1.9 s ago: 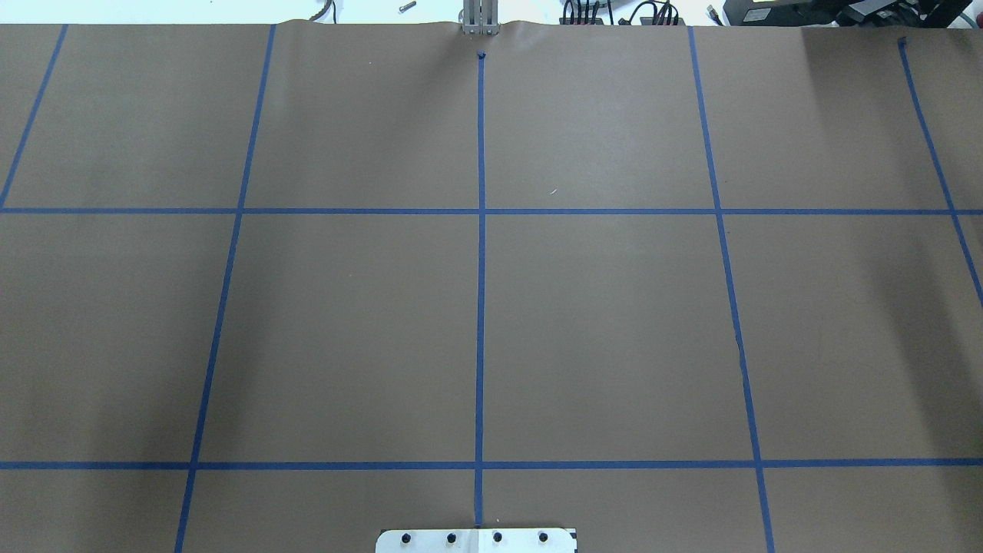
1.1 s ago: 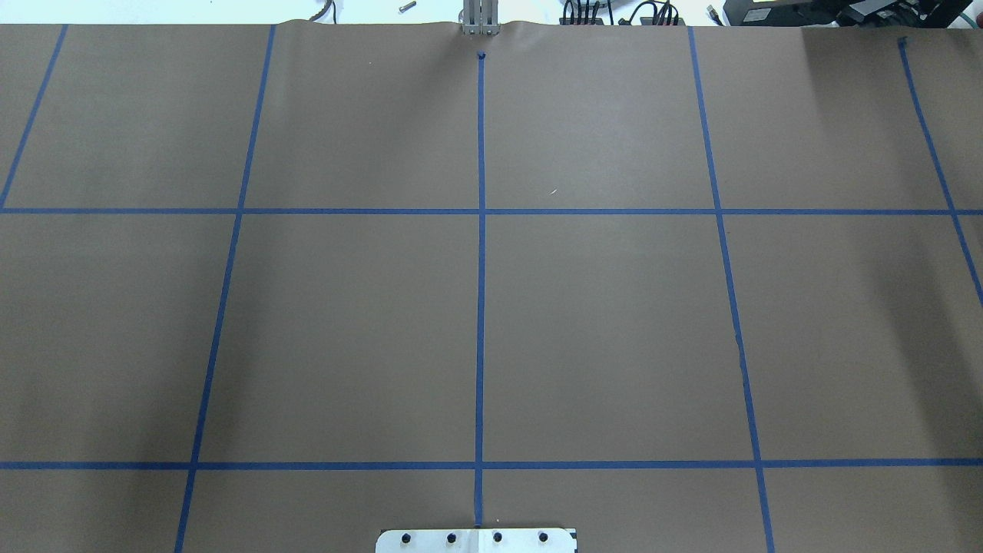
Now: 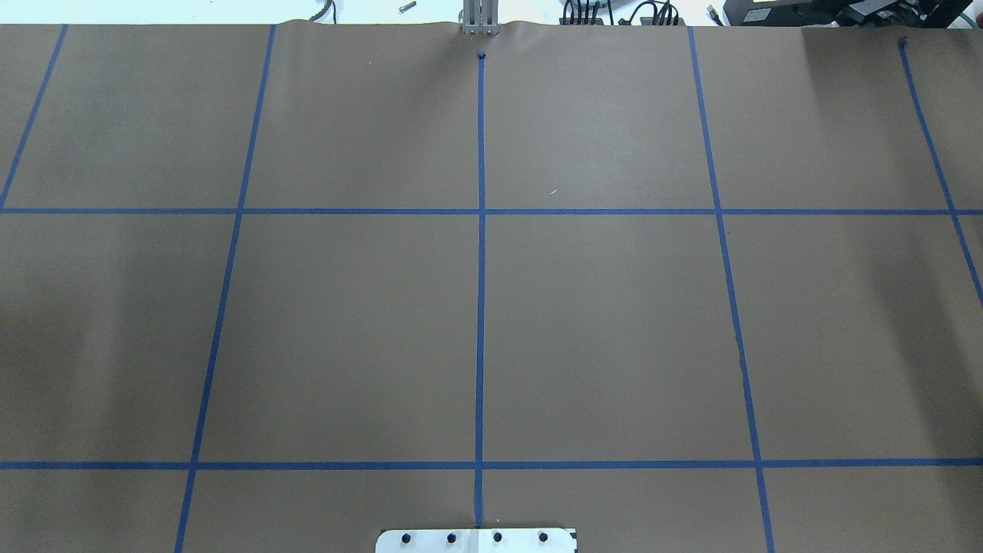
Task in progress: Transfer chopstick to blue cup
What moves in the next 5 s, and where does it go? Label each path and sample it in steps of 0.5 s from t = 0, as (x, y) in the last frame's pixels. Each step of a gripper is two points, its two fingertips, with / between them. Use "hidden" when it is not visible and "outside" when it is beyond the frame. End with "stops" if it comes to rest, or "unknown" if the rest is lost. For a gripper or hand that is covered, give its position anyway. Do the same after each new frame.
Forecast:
blue cup: hidden hidden hidden hidden hidden hidden hidden hidden hidden (272, 210) (344, 214)
robot's left gripper: outside outside outside outside outside outside outside outside (82, 171)/(85, 170) (296, 187)/(299, 187) (442, 173)/(444, 174)

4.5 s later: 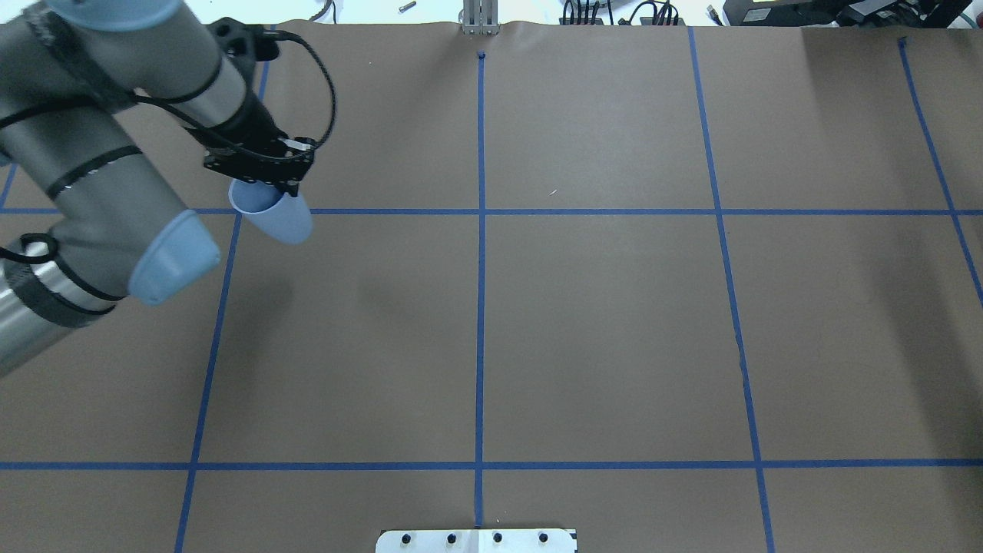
blue cup: (272, 210) (349, 214) (425, 217) (482, 222) (482, 230) stops
robot's left gripper: (306, 187)/(309, 187) (447, 174)/(450, 174) (494, 205)/(497, 206) (504, 217)/(506, 217) (503, 223)/(506, 224) (497, 225)/(510, 226) (467, 200)/(526, 202) (317, 178)/(380, 184) (95, 143)/(157, 162) outside outside

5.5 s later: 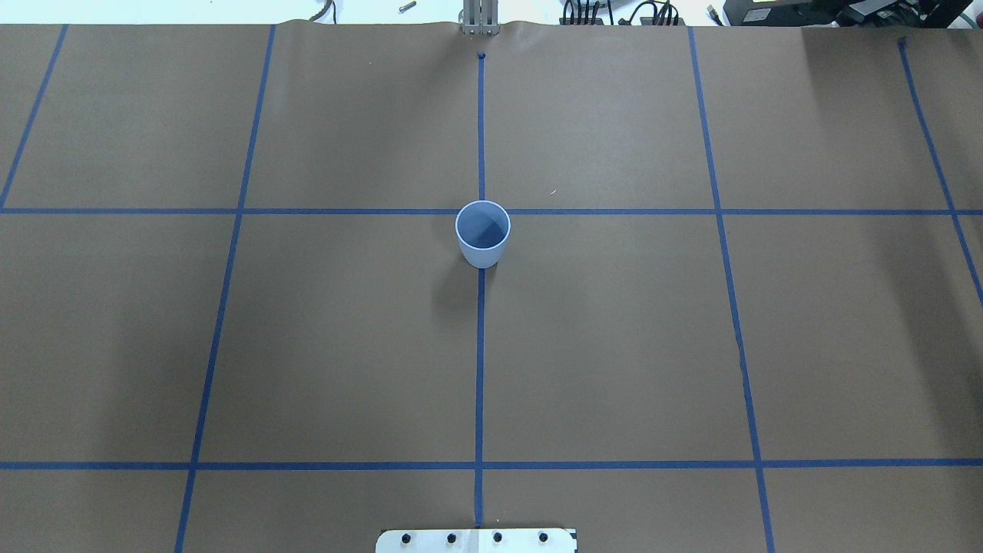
pink chopstick: hidden hidden hidden hidden hidden hidden hidden (906, 65) (790, 86) (631, 149) (531, 194)
robot's right gripper: outside outside outside outside outside outside outside outside (836, 67)/(841, 72) (650, 128)/(656, 132) (549, 178)/(556, 182)

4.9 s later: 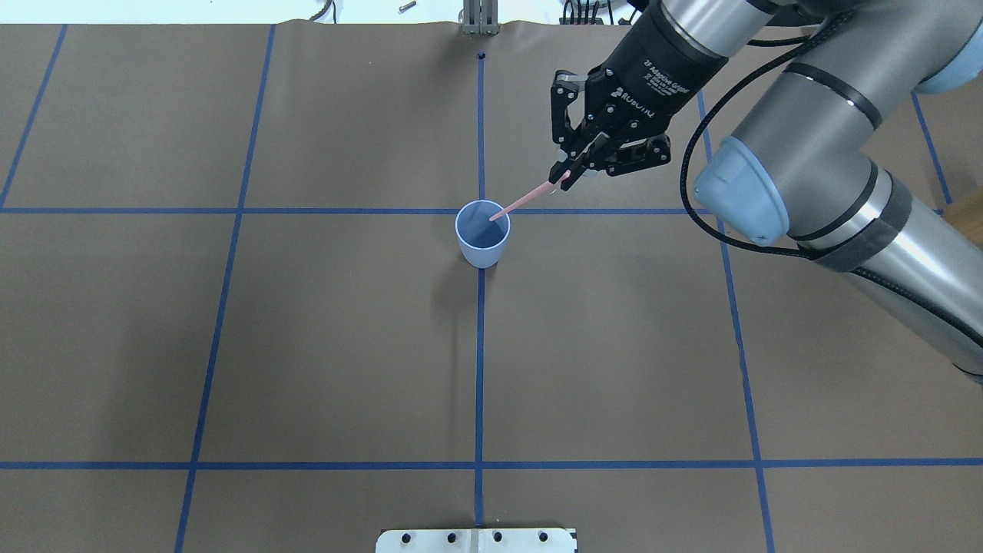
pink chopstick: (533, 194) (518, 195) (507, 224) (504, 238) stops
robot's right gripper: (557, 176)/(564, 180) (527, 183)/(534, 186) (525, 185)/(535, 190) (510, 168)/(554, 192) (648, 100)/(705, 139) (864, 104)/(922, 133) outside outside outside outside outside

